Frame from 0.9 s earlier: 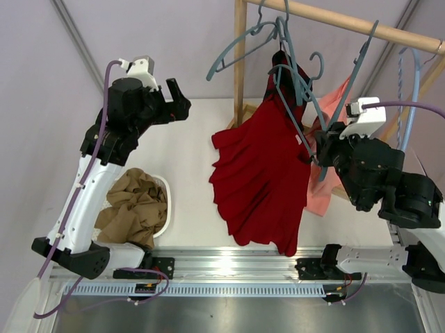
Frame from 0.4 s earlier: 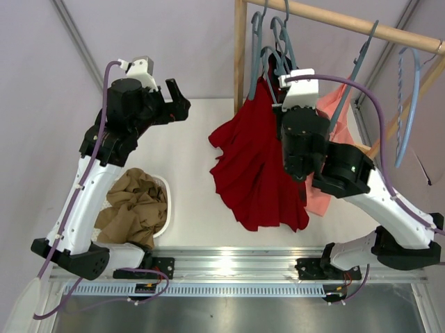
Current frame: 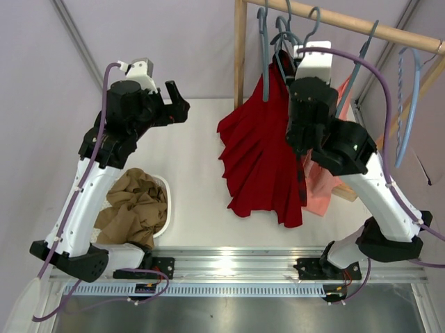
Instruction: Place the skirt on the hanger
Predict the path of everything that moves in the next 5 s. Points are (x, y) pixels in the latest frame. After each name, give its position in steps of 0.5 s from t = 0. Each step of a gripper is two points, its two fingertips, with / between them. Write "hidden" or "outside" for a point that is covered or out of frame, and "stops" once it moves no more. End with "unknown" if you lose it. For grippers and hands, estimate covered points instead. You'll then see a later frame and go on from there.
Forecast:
red pleated skirt: (263, 147) (277, 146) (309, 156) (287, 158) (282, 151) (282, 141) stops
teal plastic hanger: (296, 66) (321, 71) (361, 76) (310, 74) (307, 68) (320, 63) (325, 65) (329, 66) stops
teal plastic hanger: (286, 50) (317, 57) (349, 64) stops
dark plaid garment: (292, 130) (304, 130) (318, 128) (318, 145) stops
robot's left gripper: (161, 107)/(188, 104) (161, 107)/(188, 103) (162, 106)/(189, 104) (162, 112)/(189, 109) (163, 115)/(189, 112) (163, 117)/(189, 115) (167, 119)/(193, 117) (168, 116)/(193, 114) (169, 113)/(195, 112) (165, 138)/(190, 139) (151, 175)/(175, 173)
robot's right gripper: (313, 84)/(315, 84) (342, 89)/(344, 89) (381, 95)/(383, 95) (318, 88)/(320, 87) (335, 62)/(337, 62) (331, 74)/(333, 73) (332, 80)/(334, 80) (325, 88)/(347, 88) (285, 103)/(319, 97) (243, 180)/(265, 171) (240, 183)/(260, 176)

